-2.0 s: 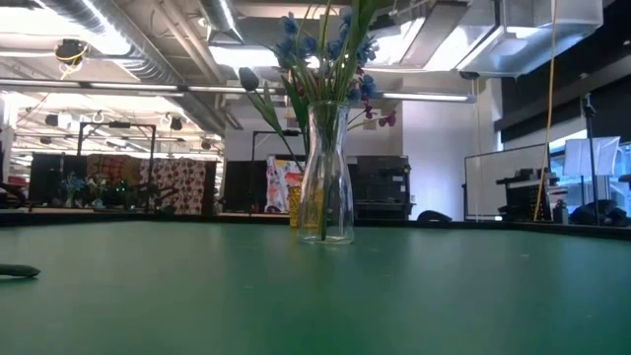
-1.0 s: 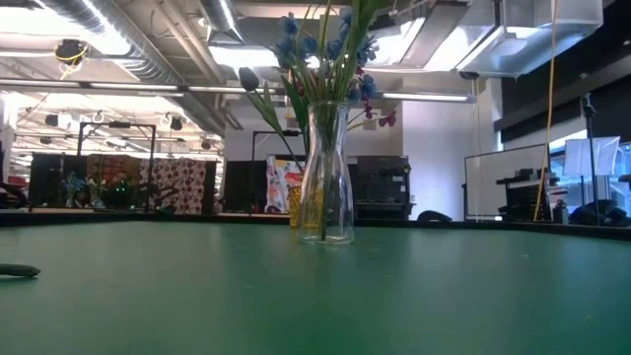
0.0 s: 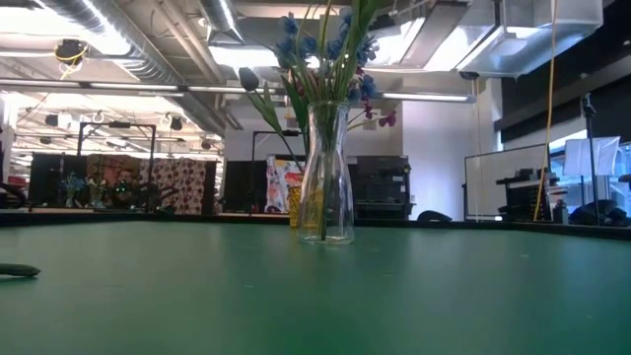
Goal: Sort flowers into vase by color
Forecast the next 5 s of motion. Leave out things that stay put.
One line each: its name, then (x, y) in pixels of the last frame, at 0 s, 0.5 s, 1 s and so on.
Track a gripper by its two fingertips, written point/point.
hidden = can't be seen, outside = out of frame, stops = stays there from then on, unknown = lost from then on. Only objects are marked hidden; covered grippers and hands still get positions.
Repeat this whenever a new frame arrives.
blue artificial flower stem: hidden hidden hidden hidden hidden hidden (312, 26) (307, 51) (312, 59) (319, 58) (319, 54)
robot's left gripper: outside outside outside outside outside outside outside outside (313, 16)/(314, 15) (313, 16)/(317, 3) (286, 1)/outside

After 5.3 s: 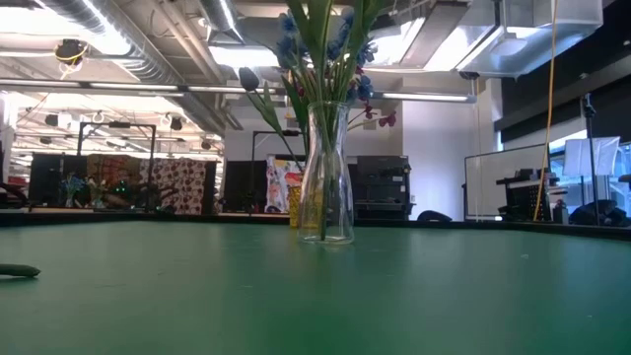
blue artificial flower stem: (18, 270) (18, 270) (23, 268) (47, 255) (56, 213) (43, 128) (30, 43) (27, 45) (26, 69) (26, 84) hidden
robot's left gripper: outside (23, 108)/outside outside outside outside outside outside outside outside outside outside

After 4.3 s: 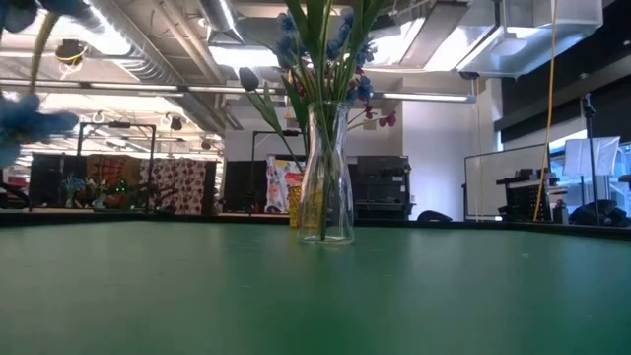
blue artificial flower stem: (26, 84) hidden hidden (82, 78) (97, 74) (109, 71) (110, 63) (61, 77) (31, 65) (22, 24) hidden

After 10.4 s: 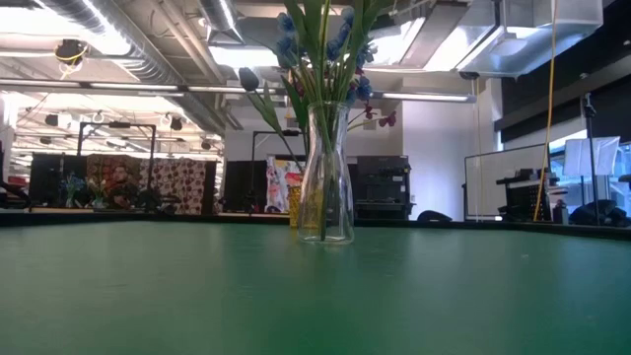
blue artificial flower stem: (317, 51) (317, 51) (316, 51) (309, 52) (305, 54) (302, 56) stops
robot's right gripper: outside outside outside outside outside outside outside outside outside outside (356, 22)/(355, 23)

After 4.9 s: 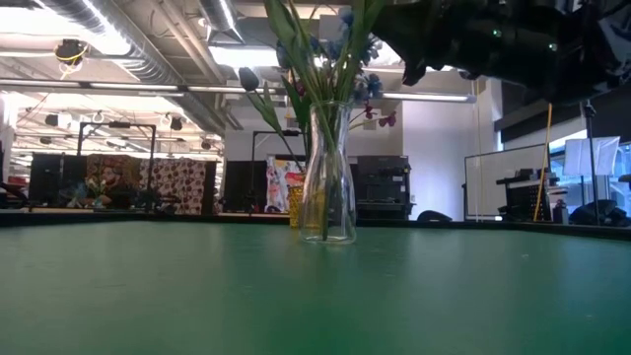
blue artificial flower stem: hidden (337, 25) (337, 37) (337, 49) stops
robot's left gripper: outside outside outside outside outside outside outside (192, 21)/(192, 21) outside (159, 42)/(159, 42) (159, 71)/(159, 71)
robot's right gripper: (360, 18)/(360, 19) (337, 50)/(337, 50) (339, 65)/(337, 77) (370, 63)/(364, 83) (416, 92)/(407, 107) (451, 72)/(445, 79) (494, 40)/(493, 41) (510, 37)/(509, 37) (517, 43)/(517, 43) (503, 77)/(503, 77) (505, 75)/(505, 75)

